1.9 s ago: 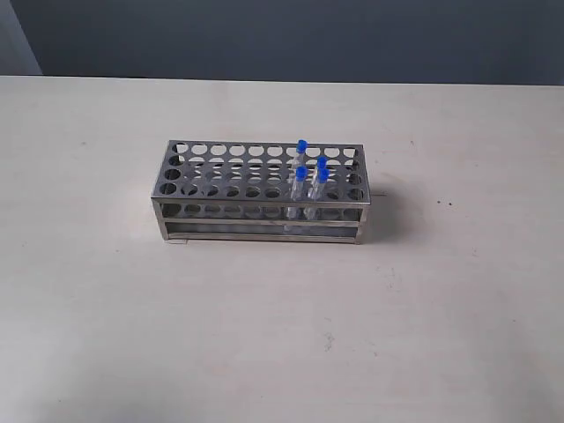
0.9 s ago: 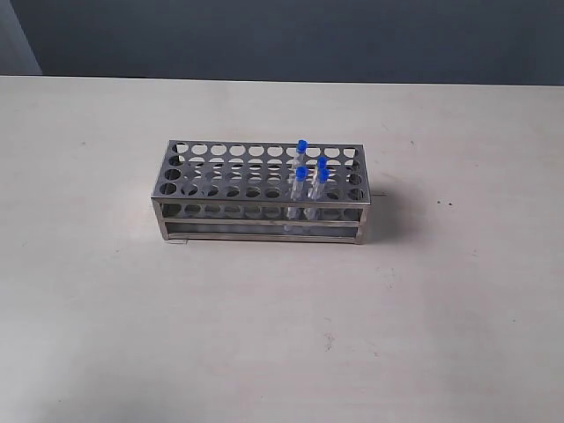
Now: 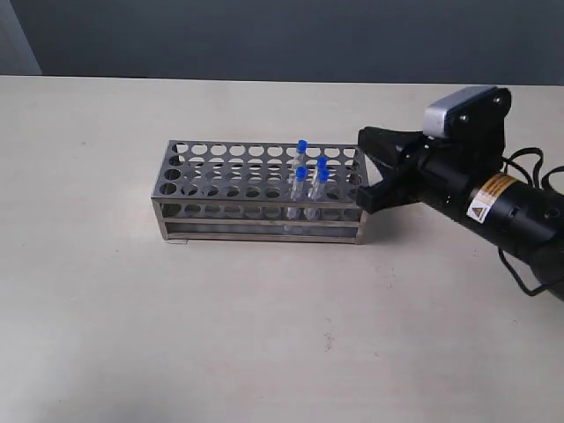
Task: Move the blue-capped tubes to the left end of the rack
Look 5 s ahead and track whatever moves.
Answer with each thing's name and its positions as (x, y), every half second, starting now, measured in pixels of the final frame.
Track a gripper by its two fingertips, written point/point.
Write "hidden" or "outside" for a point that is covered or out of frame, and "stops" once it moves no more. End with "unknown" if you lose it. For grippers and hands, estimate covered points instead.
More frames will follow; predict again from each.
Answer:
blue-capped clear tube: (316, 197) (316, 197) (316, 197) (316, 197) (316, 197) (316, 197) (316, 197) (316, 197) (316, 198) (317, 192) (332, 137)
robot's right gripper: (362, 136)/(362, 136) (323, 191)/(347, 171) (314, 190)/(337, 172) (311, 186)/(334, 168) (307, 187)/(329, 170) (307, 193)/(329, 176) (308, 191)/(330, 174) (292, 190)/(315, 172) (297, 191)/(317, 175) (305, 185)/(313, 180) (319, 135)/(328, 128)

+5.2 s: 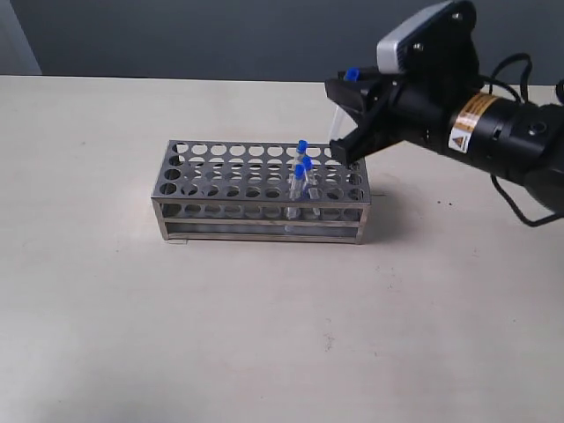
blue-capped clear tube: (341, 105) (221, 58) (188, 88) (171, 116) (179, 136) (182, 141) (182, 155) stops
robot's right gripper: (328, 86)/(338, 79) (202, 45)/(211, 36) (151, 83)/(159, 76) (157, 99)/(165, 92) (164, 126)/(172, 119) (164, 128)/(172, 121) (161, 130)/(176, 117) (229, 8)/outside (317, 114)/(333, 103) (301, 147)/(322, 133) (298, 154)/(318, 141)

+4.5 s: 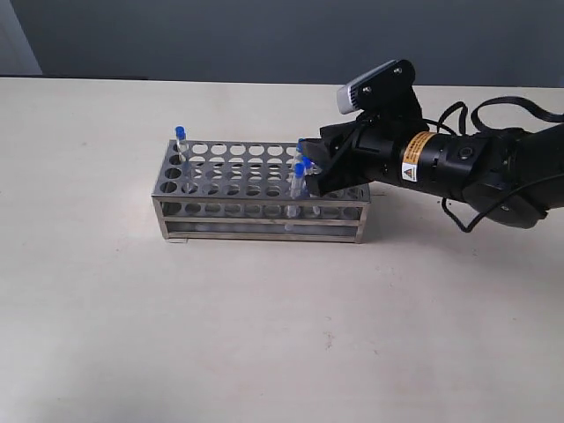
blue-capped clear tube: (312, 186) (312, 184) (312, 183) (312, 181) (324, 103) (213, 83) (197, 107) (180, 132) hidden hidden (182, 166)
robot's right gripper: (301, 147)/(322, 133) (298, 154)/(318, 141) (299, 170)/(319, 157) (304, 165)/(313, 159) (317, 83)/(327, 77) (198, 65)/(209, 57) (155, 96)/(165, 89) (159, 114)/(168, 107) (163, 132)/(173, 124) (174, 73)/(197, 57) (286, 119)/(311, 104)

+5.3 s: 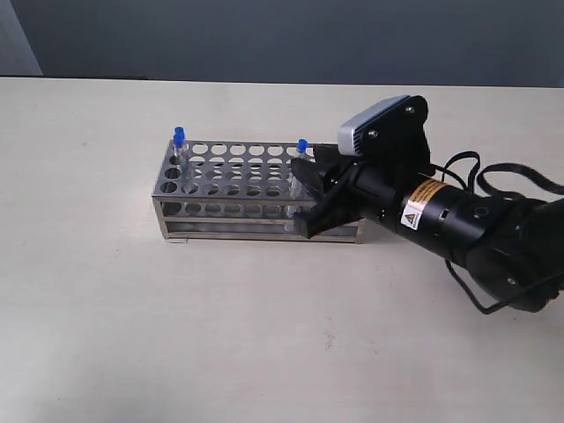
blue-capped clear tube: (294, 197) (294, 197) (294, 196) (294, 188) (281, 150) (229, 85) hidden hidden hidden (171, 183) (171, 183)
robot's right gripper: (292, 165)/(316, 150) (284, 167)/(306, 155) (278, 170)/(300, 158) (284, 170)/(294, 165) (279, 122)/(289, 116) (182, 66)/(193, 58) (140, 104)/(150, 97) (143, 132)/(152, 125) (140, 150)/(166, 128) (248, 26)/(282, 9) (291, 130)/(320, 121)

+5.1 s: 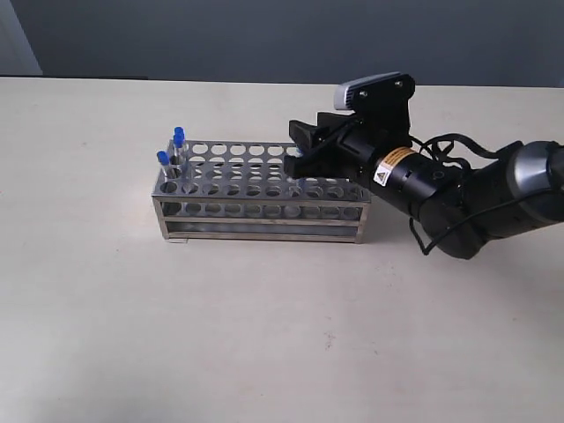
blue-capped clear tube: (297, 169) (297, 169) (272, 152) (229, 125) (187, 112) (163, 147) (168, 170) (171, 188) (173, 197) stops
robot's right gripper: (290, 127)/(319, 118) (284, 144)/(311, 135) (288, 146)/(297, 143) (273, 75)/(283, 71) (158, 93)/(168, 86) (144, 132)/(154, 124) (148, 150)/(157, 143) (145, 164)/(165, 148) (182, 63)/(193, 58) outside outside

